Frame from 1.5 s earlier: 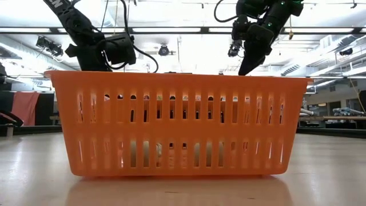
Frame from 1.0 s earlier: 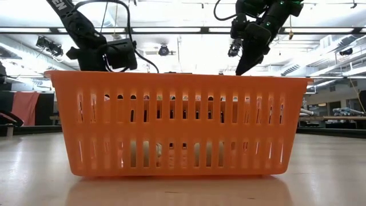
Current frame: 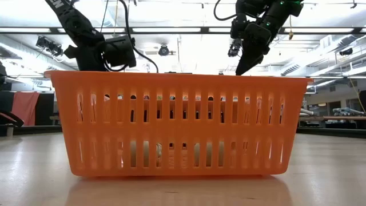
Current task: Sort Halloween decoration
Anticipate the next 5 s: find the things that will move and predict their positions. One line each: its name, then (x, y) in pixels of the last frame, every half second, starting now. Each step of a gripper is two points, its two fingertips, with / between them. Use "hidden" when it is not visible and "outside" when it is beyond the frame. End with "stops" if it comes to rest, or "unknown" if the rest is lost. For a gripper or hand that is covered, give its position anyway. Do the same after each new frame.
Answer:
robot's left gripper: (114, 138)/(116, 138) (135, 120)/(137, 118) (157, 98)/(159, 93) (172, 86)/(175, 79) (188, 105)/(193, 100) (185, 119)/(192, 115) (182, 117)/(192, 109) (145, 106)/(152, 103) (130, 121)/(136, 120) (112, 134)/(117, 134) (105, 136)/(110, 137)

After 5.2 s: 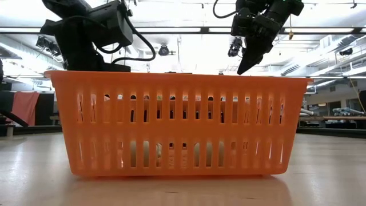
robot's left gripper: (108, 135)/(113, 137) (110, 136)/(115, 137) (116, 127)/(120, 126) (112, 131)/(115, 128) (112, 136)/(113, 136) (114, 141)/(118, 141) (113, 142)/(115, 141) (120, 138)/(122, 137) (134, 128)/(137, 126) (138, 132)/(143, 131) (137, 137)/(141, 137)
robot's right gripper: (239, 70)/(238, 73) (239, 70)/(238, 73) (240, 71)/(239, 73) (238, 70)/(237, 73) (237, 70)/(236, 73) (236, 69)/(236, 72) (232, 67)/(231, 69) stops

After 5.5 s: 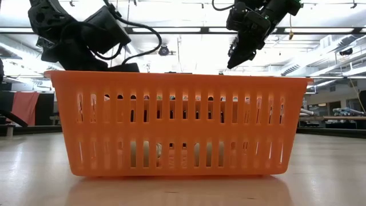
robot's left gripper: (137, 138)/(140, 139) (140, 143)/(144, 144) (139, 145)/(141, 146) (143, 143)/(144, 144) (148, 134)/(150, 133) (147, 121)/(151, 117) (146, 122)/(151, 118) (145, 123)/(150, 119) (146, 122)/(150, 118) (142, 125)/(147, 122) (145, 123)/(150, 119)
robot's right gripper: (229, 64)/(228, 67) (229, 65)/(229, 67) (229, 64)/(228, 67) (230, 65)/(229, 68) (229, 67)/(229, 69) (229, 112)/(230, 112) (231, 126)/(230, 126) (232, 135)/(228, 135) (230, 136)/(228, 136) (229, 122)/(228, 122) (234, 83)/(231, 86)

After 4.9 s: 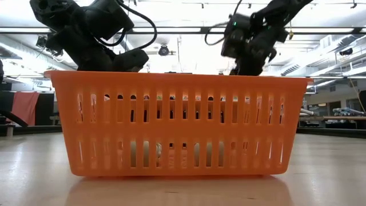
beige skull decoration: hidden (245, 55) (233, 40) (229, 89) (231, 133) (236, 151) stops
robot's left gripper: (142, 125)/(147, 121) (153, 114)/(159, 106) (126, 124)/(133, 115) (90, 138)/(90, 130) (90, 140)/(88, 133) (114, 120)/(116, 113) (125, 107)/(130, 100) (139, 97)/(145, 89) (139, 97)/(146, 89) (141, 96)/(147, 87) (147, 87)/(153, 77)
robot's right gripper: (232, 91)/(230, 93) (249, 54)/(245, 60) (237, 39)/(231, 49) (201, 78)/(197, 88) (202, 63)/(200, 83) (209, 78)/(210, 83) (233, 105)/(231, 107) (225, 119)/(222, 119) (226, 133)/(223, 132) (224, 135)/(221, 134) (220, 134)/(219, 133)

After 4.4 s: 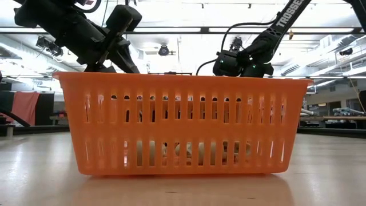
beige skull decoration: (236, 151) (236, 151) (236, 151) (236, 151) (236, 151) (236, 151) (236, 151) (236, 151) (236, 151) (236, 151) (228, 151)
beige skull decoration: hidden hidden hidden hidden hidden hidden hidden hidden (207, 60) (217, 30) (203, 66)
robot's left gripper: (140, 97)/(146, 89) (145, 90)/(151, 81) (147, 87)/(153, 78) (145, 91)/(150, 82) (146, 92)/(152, 84) (142, 90)/(148, 81) (140, 93)/(146, 84) (139, 96)/(145, 89) (128, 116)/(133, 113) (127, 120)/(130, 116) (128, 111)/(130, 106)
robot's right gripper: (224, 135)/(222, 135) (221, 134)/(220, 134) (222, 133)/(222, 133) (225, 118)/(225, 118) (224, 128)/(222, 129) (228, 138)/(225, 138) (230, 136)/(229, 136) (231, 118)/(230, 119) (211, 72)/(211, 77) (194, 2)/(192, 15) (213, 41)/(209, 53)

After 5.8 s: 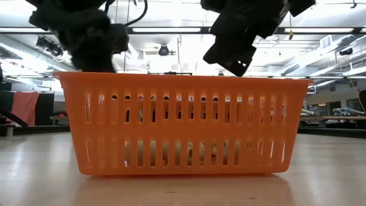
robot's left gripper: (125, 101)/(125, 96) (126, 116)/(125, 114) (130, 126)/(129, 127) (131, 144)/(130, 147) (129, 147)/(128, 148) (130, 134)/(129, 134) (147, 114)/(147, 113) (166, 93)/(167, 92) (181, 110)/(183, 109) (183, 109)/(187, 105) (165, 103)/(169, 99)
robot's right gripper: (214, 36)/(208, 60) (192, 34)/(191, 49) (198, 27)/(198, 37) (204, 22)/(204, 30) (208, 29)/(209, 37) (213, 38)/(214, 44) (220, 51)/(222, 55) (218, 51)/(221, 56) (216, 50)/(220, 55) (214, 50)/(217, 54) (214, 53)/(218, 57)

